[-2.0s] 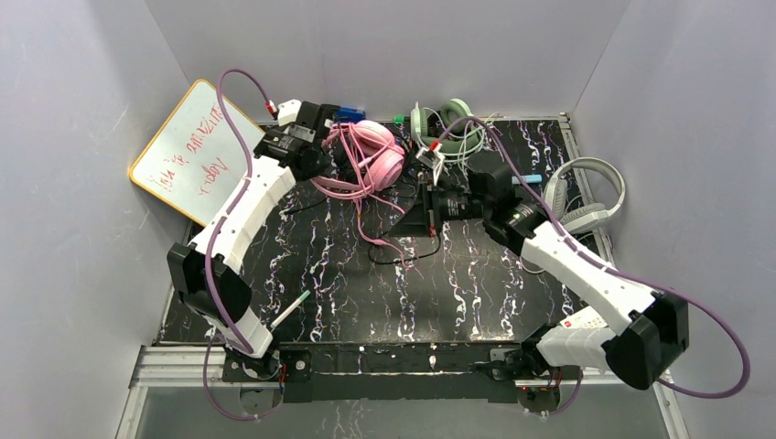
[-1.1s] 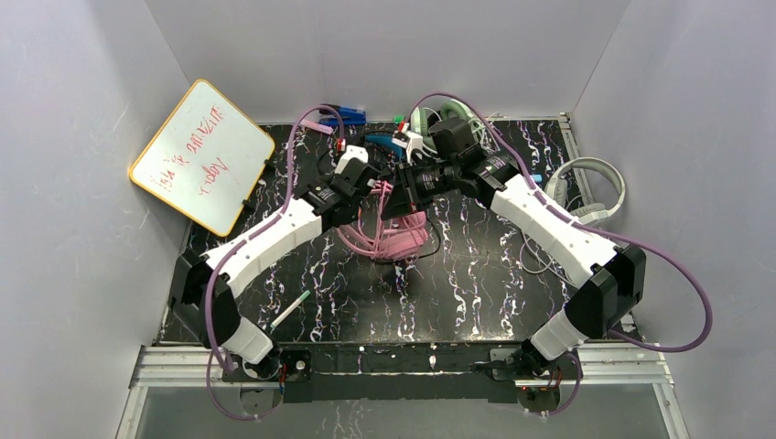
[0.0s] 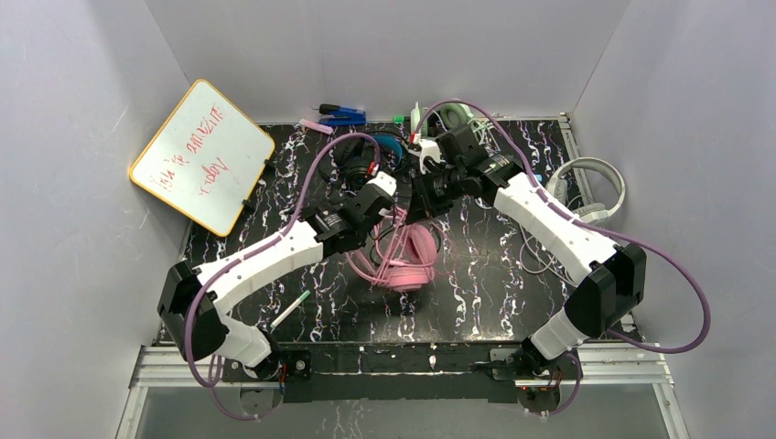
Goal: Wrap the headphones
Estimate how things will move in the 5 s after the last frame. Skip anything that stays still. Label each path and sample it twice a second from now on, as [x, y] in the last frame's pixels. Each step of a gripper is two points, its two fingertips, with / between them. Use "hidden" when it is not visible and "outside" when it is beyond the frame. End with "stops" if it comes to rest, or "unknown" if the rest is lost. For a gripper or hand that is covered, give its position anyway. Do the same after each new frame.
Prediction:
pink headphones: [394, 250] [384, 271] [391, 293] [409, 271] [420, 229] [423, 213] [424, 206] [426, 196] [430, 179] [419, 144] [391, 136]
robot's left gripper: [350, 225]/[352, 226] [337, 239]/[339, 240] [355, 262]/[357, 264] [374, 232]/[376, 233] [367, 206]/[370, 206] [365, 195]/[368, 195] [367, 194]/[370, 194] [364, 189]/[367, 189] [367, 179]/[369, 178] [360, 137]/[362, 136] [345, 162]/[347, 161]
robot's right gripper: [407, 220]/[408, 220] [422, 215]/[424, 214] [426, 208]/[428, 207] [451, 176]/[465, 172] [444, 209]/[475, 201] [438, 249]/[464, 243] [419, 260]/[438, 248] [408, 243]/[421, 234] [409, 239]/[409, 239] [414, 268]/[414, 268] [412, 282]/[412, 282]

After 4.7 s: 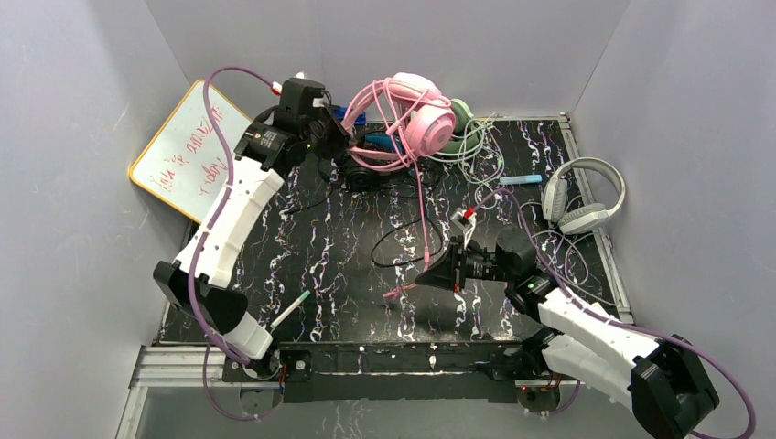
pink headphones: [401, 121] [381, 150] [374, 187] [385, 219] [392, 239] [394, 244] [394, 238] [393, 222] [386, 210] stops
robot's left gripper: [353, 142]/[355, 141] [335, 174]/[337, 172] [327, 207]/[329, 206] [339, 237]/[341, 236] [346, 246]/[348, 245] [351, 254]/[352, 253] [347, 250]/[349, 249] [345, 226]/[347, 225] [338, 223]/[340, 222] stops
robot's right gripper: [415, 278]/[415, 278] [401, 280]/[401, 280] [371, 267]/[371, 267] [362, 234]/[363, 234] [364, 206]/[366, 206] [366, 194]/[378, 195] [395, 218]/[408, 207] [419, 249]/[431, 236] [399, 308]/[405, 289] [387, 321]/[392, 298] [377, 315]/[381, 292]

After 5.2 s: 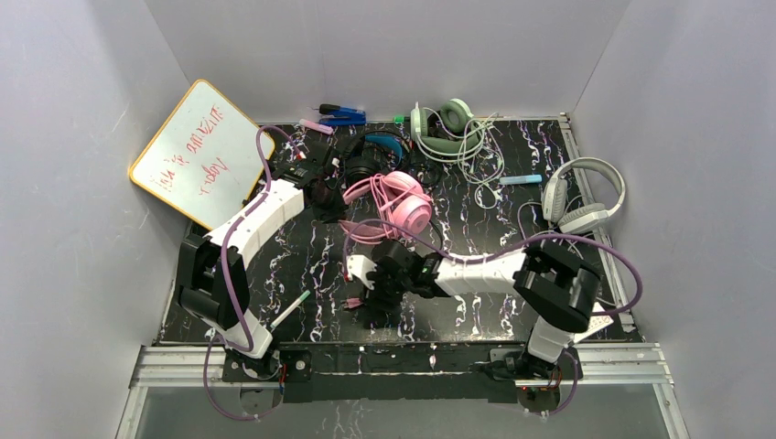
pink headphones: [387, 207] [385, 210] [383, 212] [382, 229] [388, 240] [410, 245] [423, 248] [429, 248] [427, 256] [425, 268] [419, 286]
robot's left gripper: [342, 220]/[344, 220] [340, 222]/[342, 221] [339, 227]/[341, 226] [334, 240]/[336, 239] [347, 246]/[350, 246] [366, 250]/[368, 250] [377, 243]/[379, 243] [385, 242]/[387, 241] [379, 254]/[381, 254] [377, 259]/[379, 259] [371, 266]/[373, 267]
robot's right gripper: [374, 308]/[376, 291] [374, 297]/[374, 297] [350, 279]/[350, 279] [348, 233]/[348, 233] [345, 207]/[345, 207] [387, 173]/[387, 173] [380, 180]/[380, 180] [398, 183]/[398, 183] [434, 170]/[434, 170] [433, 184]/[438, 186] [432, 198]/[454, 197]

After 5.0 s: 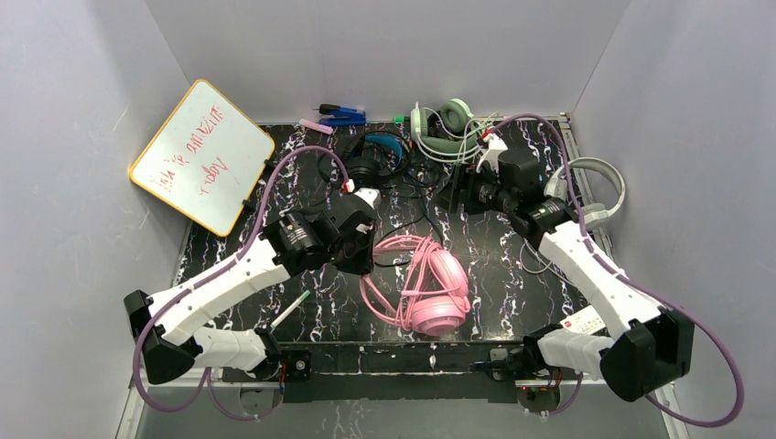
pink headphones: [418, 286] [402, 304] [392, 314] [395, 312] [400, 308] [406, 300] [400, 279] [384, 261] [359, 255] [330, 248] [312, 245]
robot's left gripper: [370, 267]/[373, 267] [363, 280]/[365, 280] [349, 281]/[351, 282] [352, 275]/[355, 276] [359, 275]/[361, 276] [363, 271]/[365, 272] [348, 261]/[351, 261] [337, 262]/[338, 262] [317, 265]/[319, 264] [284, 269]/[285, 268] [271, 269]/[272, 267]
robot's right gripper: [432, 199]/[454, 197] [443, 222]/[467, 207] [444, 254]/[458, 228] [438, 282]/[439, 254] [428, 285]/[427, 258] [415, 280]/[415, 277] [405, 272]/[407, 269] [387, 279]/[389, 279] [360, 271]/[363, 273] [333, 267]/[336, 269] [319, 264]/[322, 266]

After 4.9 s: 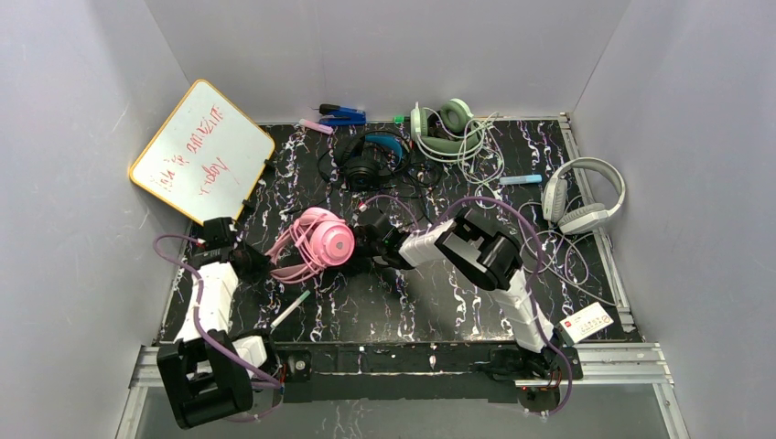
pink headphones: [314, 245] [304, 244] [273, 234] stops
black and blue headphones: [370, 160] [370, 160] [370, 160] [370, 160] [370, 160] [370, 160] [370, 160] [370, 160] [374, 176] [379, 236] [381, 262]
robot's left gripper: [273, 270]/[274, 268] [264, 268]/[265, 266] [246, 269]/[247, 267] [235, 277]/[249, 254] [230, 261]/[249, 229] [266, 215]/[300, 196] [328, 177]/[363, 179] [386, 143]/[411, 156] [406, 181]/[416, 184] [401, 254]/[406, 258] [375, 263]/[396, 275]
robot's right gripper: [320, 265]/[323, 267] [311, 265]/[314, 267] [313, 270]/[319, 276] [325, 273]/[336, 280] [360, 232]/[386, 234] [438, 200]/[466, 209] [443, 203]/[472, 208] [449, 204]/[478, 203] [455, 211]/[483, 211] [447, 226]/[473, 231] [437, 235]/[462, 244]

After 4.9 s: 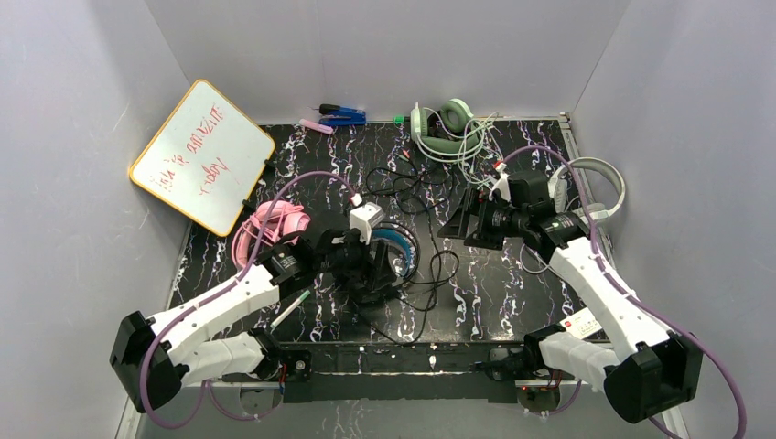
black and blue headphones: [381, 262] [381, 263] [370, 267] [360, 272] [349, 276] [347, 280] [344, 285] [342, 282] [340, 269] [347, 262] [355, 264]
robot's left gripper: [376, 264]/[396, 277] [360, 249]/[393, 248] [322, 242]/[356, 232] [315, 243]/[350, 231] [338, 251]/[368, 238] [352, 256]/[374, 235] [354, 251]/[372, 228] [360, 247]/[367, 237] [361, 235]/[364, 232] [390, 224]/[391, 221] [403, 225]/[404, 223]
robot's right gripper: [439, 233]/[463, 241] [427, 252]/[453, 257] [407, 249]/[431, 246] [392, 246]/[408, 244] [382, 247]/[383, 247] [377, 247]/[378, 247] [370, 257]/[371, 256] [361, 264]/[363, 263] [382, 256]/[393, 241] [386, 259]/[397, 244] [387, 248]/[404, 235]

